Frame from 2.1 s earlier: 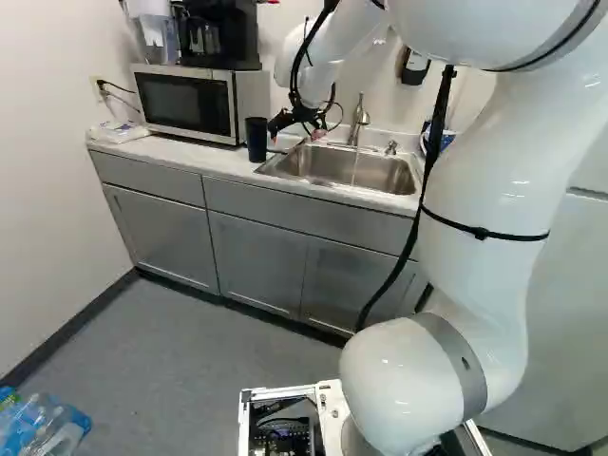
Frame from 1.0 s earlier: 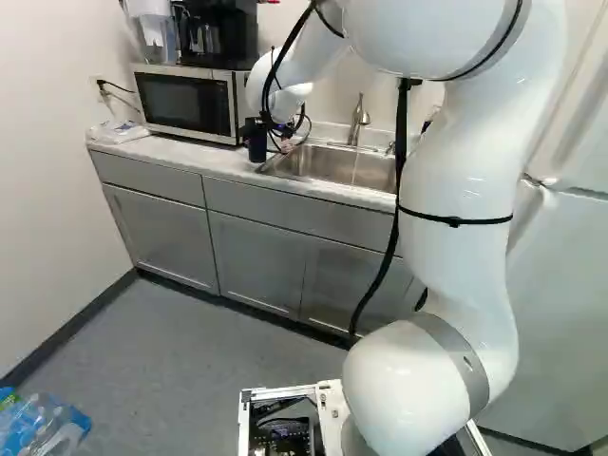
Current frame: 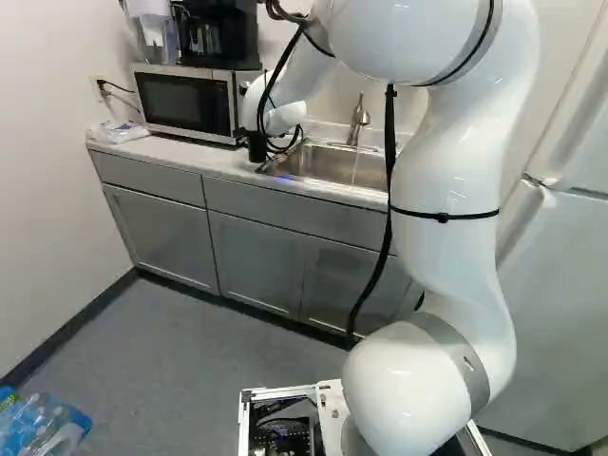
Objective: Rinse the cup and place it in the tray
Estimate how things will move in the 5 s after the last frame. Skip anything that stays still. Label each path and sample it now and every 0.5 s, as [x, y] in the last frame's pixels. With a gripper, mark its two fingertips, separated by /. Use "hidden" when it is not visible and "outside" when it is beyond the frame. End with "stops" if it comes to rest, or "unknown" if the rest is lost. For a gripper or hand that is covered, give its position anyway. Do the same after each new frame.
dark blue cup: [257, 140] [257, 140] [257, 140] [257, 140] [257, 140] [257, 140] [260, 136] [266, 131] [278, 125] [290, 120] [305, 121]
black robot gripper: [237, 142]/[275, 144] [240, 141]/[277, 144] [242, 141]/[279, 144] [245, 141]/[277, 143] [248, 141]/[271, 143] [249, 141]/[268, 142] [251, 137]/[270, 139] [256, 132]/[276, 133] [268, 126]/[288, 127] [280, 121]/[300, 123] [295, 122]/[315, 124]

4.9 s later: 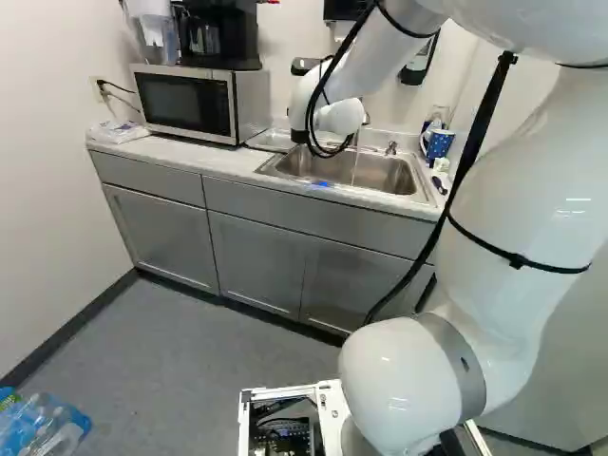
dark blue cup: [302, 121] [316, 123] [329, 130] [337, 137] [341, 145] [347, 153] [354, 156] stops
black robot gripper: [292, 122]/[313, 123] [306, 123]/[326, 125] [318, 131]/[338, 133] [326, 137]/[346, 140] [330, 145]/[350, 148] [336, 153]/[356, 156] [343, 156]/[363, 159] stops

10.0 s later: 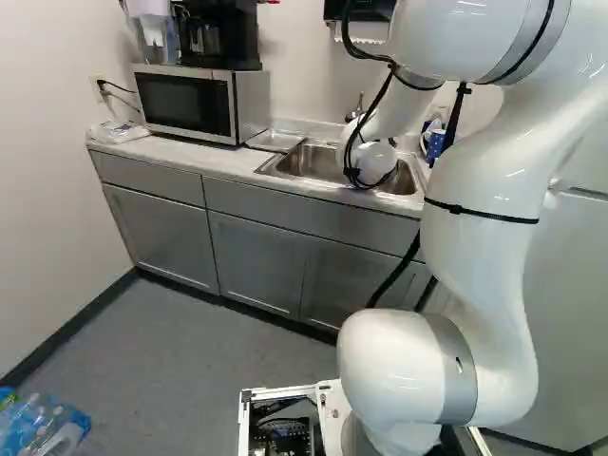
dark blue cup: [355, 156] [355, 156] [355, 156] [355, 156] [355, 156] [352, 155] [343, 152] [334, 148] [324, 141] [315, 135] [311, 129]
black robot gripper: [345, 156]/[365, 159] [345, 156]/[365, 159] [345, 156]/[365, 159] [345, 156]/[365, 159] [345, 156]/[365, 159] [341, 155]/[361, 157] [333, 152]/[353, 154] [324, 148]/[344, 151] [313, 142]/[333, 144] [304, 136]/[324, 138] [301, 129]/[321, 133]

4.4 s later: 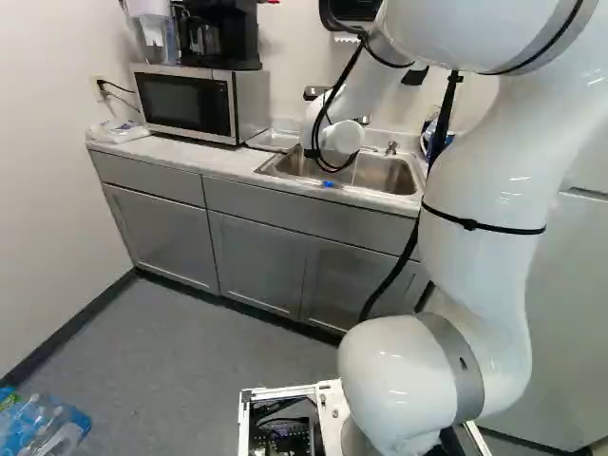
dark blue cup: [315, 136] [312, 130] [308, 125] [305, 121] [304, 120] [303, 119] [302, 117] [301, 116] stops
black robot gripper: [305, 137]/[325, 139] [301, 131]/[321, 134] [298, 124]/[318, 128] [295, 119]/[314, 126] [295, 115]/[311, 127] [295, 111]/[308, 128] [295, 108]/[304, 127] [297, 105]/[301, 126] [299, 104]/[298, 125] [303, 102]/[296, 122] [305, 102]/[295, 120]

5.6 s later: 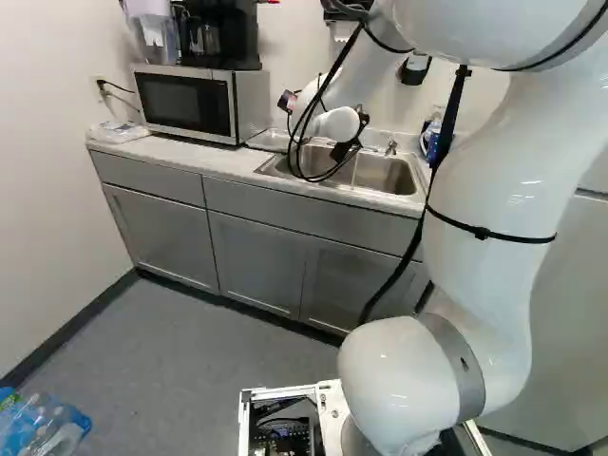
black robot gripper: [306, 102]/[295, 120] [306, 102]/[295, 120] [304, 102]/[295, 121] [301, 103]/[298, 124] [298, 104]/[300, 125] [296, 107]/[303, 127] [295, 110]/[306, 127] [295, 114]/[311, 127] [295, 118]/[313, 126] [296, 121]/[316, 125] [296, 123]/[317, 124]

